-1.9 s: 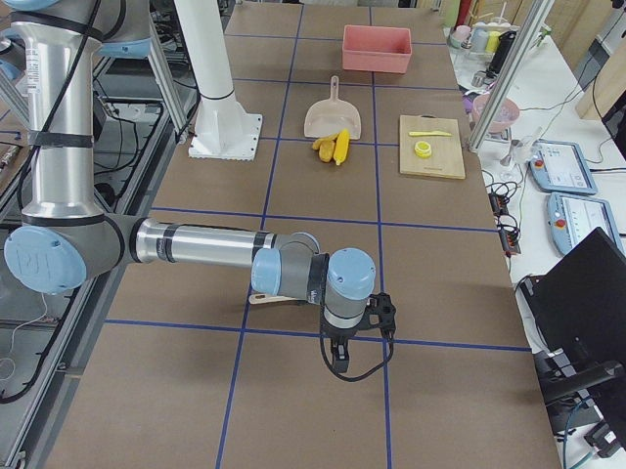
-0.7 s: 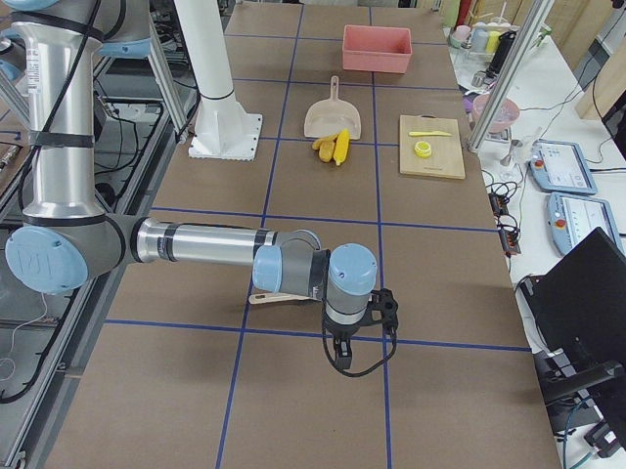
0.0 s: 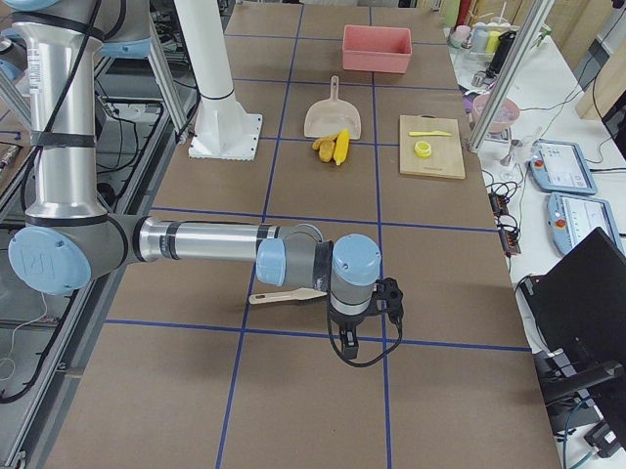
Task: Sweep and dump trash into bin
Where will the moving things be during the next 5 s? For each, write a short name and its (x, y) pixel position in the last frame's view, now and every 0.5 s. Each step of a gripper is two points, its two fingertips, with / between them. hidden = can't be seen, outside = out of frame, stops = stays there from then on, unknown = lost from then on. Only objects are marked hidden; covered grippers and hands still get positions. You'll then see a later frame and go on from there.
beige hand brush: (300, 293) (300, 293) (300, 293) (300, 293) (300, 293) (300, 293) (300, 293) (300, 293) (301, 290) (304, 285) (306, 279)
robot's left gripper: outside/(331, 2) outside/(337, 2) (363, 11)/(355, 17) (374, 40)/(360, 44) (368, 55)/(349, 57) (363, 62)/(342, 64) (355, 73)/(335, 77) (341, 83)/(321, 86) (342, 89)/(323, 93) (339, 98)/(319, 101) (335, 103)/(316, 106)
robot's right gripper: (342, 313)/(347, 350) (346, 297)/(354, 331) (347, 285)/(356, 318) (344, 262)/(351, 293) (312, 252)/(317, 281) (285, 262)/(284, 291) (275, 275)/(272, 304) (267, 281)/(266, 309) (264, 283)/(264, 309) (263, 294)/(263, 307) (266, 282)/(266, 291)

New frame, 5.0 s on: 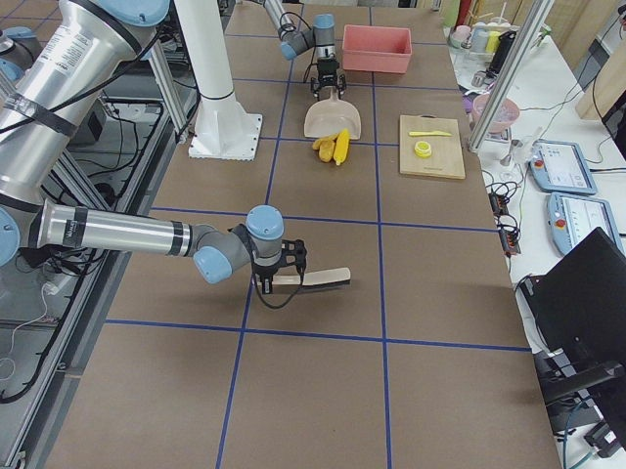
beige hand brush: (306, 279) (314, 230) (321, 182) (314, 168) (311, 159) (310, 153) (308, 143) (308, 135) (309, 128) (308, 122) (306, 119)
yellow toy corn cob: (341, 147) (341, 147) (341, 147) (341, 147) (342, 143) (343, 139) (344, 128) (345, 121) (345, 114) stops
toy potato: (327, 150) (327, 150) (327, 150) (327, 150) (326, 148) (326, 145) (325, 135) (326, 128) (327, 122) stops
toy ginger root: (324, 141) (324, 141) (324, 141) (324, 141) (324, 139) (324, 137) (320, 129) (319, 124) (318, 120) (317, 117) hidden
robot's right gripper: (266, 282)/(266, 291) (278, 222)/(278, 230) (284, 175)/(284, 182) (280, 160)/(280, 165) (282, 158)/(281, 163) (279, 149)/(278, 154) (277, 139)/(277, 143) (277, 128)/(276, 133) (279, 121)/(279, 126) (279, 118)/(279, 123) (277, 113)/(276, 118)

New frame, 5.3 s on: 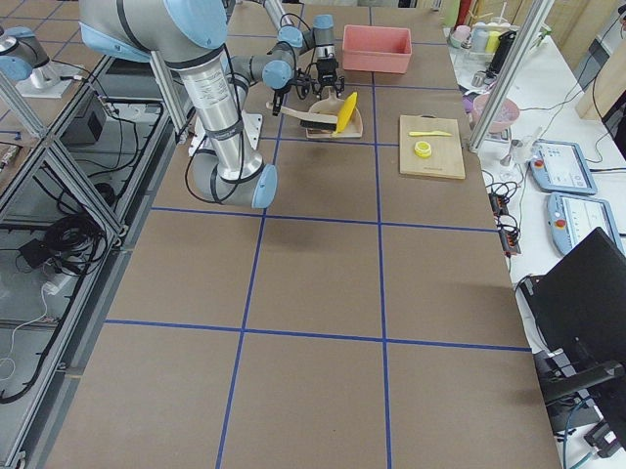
beige hand brush: (305, 117) (317, 138) (328, 159) (331, 185) (325, 215) (319, 245) (314, 276) (311, 284) (307, 290) stops
beige dustpan: (334, 114) (334, 114) (334, 114) (334, 114) (334, 114) (334, 114) (337, 110) (354, 96) (374, 80) (387, 63) (392, 45)
yellow toy corn cob: (345, 113) (345, 113) (345, 113) (345, 113) (345, 113) (345, 113) (349, 109) (366, 91) (384, 72) (397, 52) (400, 34)
toy potato: (328, 122) (328, 123) (328, 123) (328, 123) (328, 123) (328, 123) (331, 119) (350, 103) (371, 86) (387, 68) (397, 47)
toy ginger root: hidden hidden hidden hidden hidden (314, 124) (317, 120) (337, 106) (358, 92) (376, 75) (391, 54)
robot's left gripper: (333, 104)/(317, 106) (331, 106)/(319, 107) (331, 106)/(320, 107) (330, 107)/(322, 108) (329, 107)/(322, 108) (329, 107)/(322, 108) (332, 103)/(324, 104) (351, 82)/(344, 85) (367, 67)/(360, 71) (372, 61)/(366, 65) (376, 45)/(373, 50)
robot's right gripper: (275, 112)/(274, 117) (278, 121)/(277, 126) (290, 149)/(290, 154) (298, 182)/(298, 188) (286, 214)/(286, 220) (282, 242)/(281, 249) (277, 273)/(277, 281) (272, 286)/(272, 294) (270, 288)/(269, 296) (269, 288)/(268, 299) (277, 274)/(273, 303)

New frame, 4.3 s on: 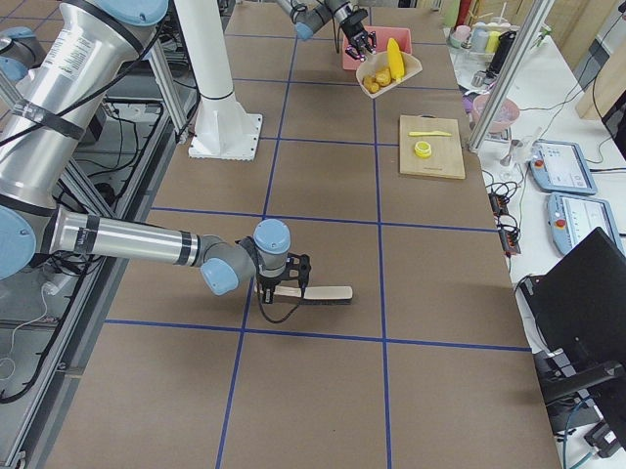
beige dustpan: (385, 70) (390, 52) (394, 34) (383, 26) (377, 25) (371, 25) (369, 22) (371, 17) (374, 12) (381, 11) (384, 12)
yellow toy corn cob: (395, 60) (399, 41) (401, 23) (384, 17) (378, 27) (371, 38) (368, 44) stops
toy potato: (383, 76) (394, 55) (403, 35) hidden hidden hidden (375, 46) stops
toy ginger root: (371, 83) (385, 62) (399, 42) hidden hidden hidden hidden hidden (355, 47) stops
robot's left gripper: (371, 64)/(364, 69) (376, 50)/(371, 55) (373, 39)/(370, 43) (361, 34)/(361, 35) (352, 39)/(355, 36) (349, 34)/(354, 29) (349, 25)/(354, 19) (348, 21)/(353, 15) (351, 22)/(355, 16) (358, 26)/(360, 21) (363, 30)/(363, 28)
robot's right gripper: (269, 289)/(268, 298) (273, 279)/(270, 302) (283, 282)/(281, 311) (307, 296)/(310, 328) (312, 302)/(316, 334) (314, 300)/(318, 333) (316, 298)/(320, 331) (322, 296)/(326, 328) (328, 288)/(329, 321) (326, 297)/(324, 330) (324, 300)/(322, 333)

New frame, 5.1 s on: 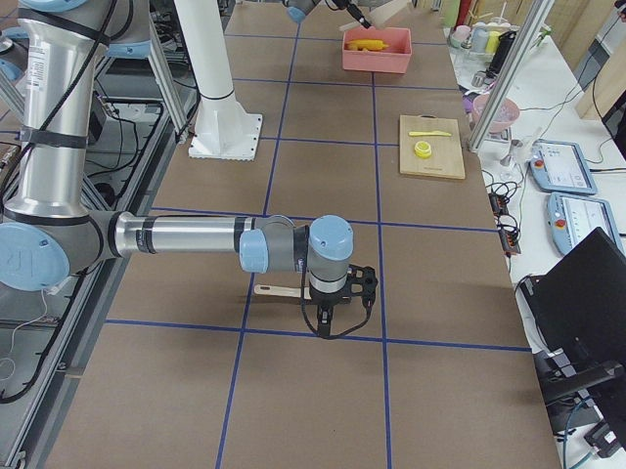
beige dustpan: (383, 13) (372, 34) (361, 56) (350, 77) (343, 91) (337, 106) (338, 111) stops
robot's left gripper: (364, 31)/(363, 30) (366, 33)/(361, 36) (365, 42)/(359, 47) (342, 71)/(336, 73) (335, 95)/(327, 95) (338, 100)/(331, 100) (340, 104)/(333, 103) (353, 91)/(334, 92) (375, 52)/(357, 58) outside/(368, 10) outside
robot's right gripper: (325, 300)/(323, 333) (325, 300)/(324, 333) (326, 300)/(324, 333) (324, 298)/(322, 331) (324, 295)/(321, 328) (322, 295)/(319, 328) (325, 299)/(323, 332) (327, 307)/(325, 340) (336, 304)/(336, 337) (341, 304)/(338, 337) (345, 309)/(343, 342)

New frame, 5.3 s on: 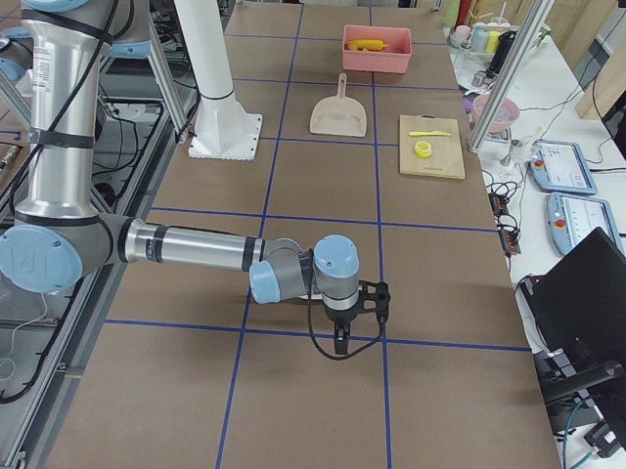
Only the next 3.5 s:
robot's right gripper: (346, 316)/(344, 349) (347, 313)/(346, 347) (345, 303)/(342, 336) (341, 293)/(338, 325) (342, 285)/(339, 318) (334, 288)/(333, 321) (329, 291)/(330, 324) (328, 292)/(329, 325)

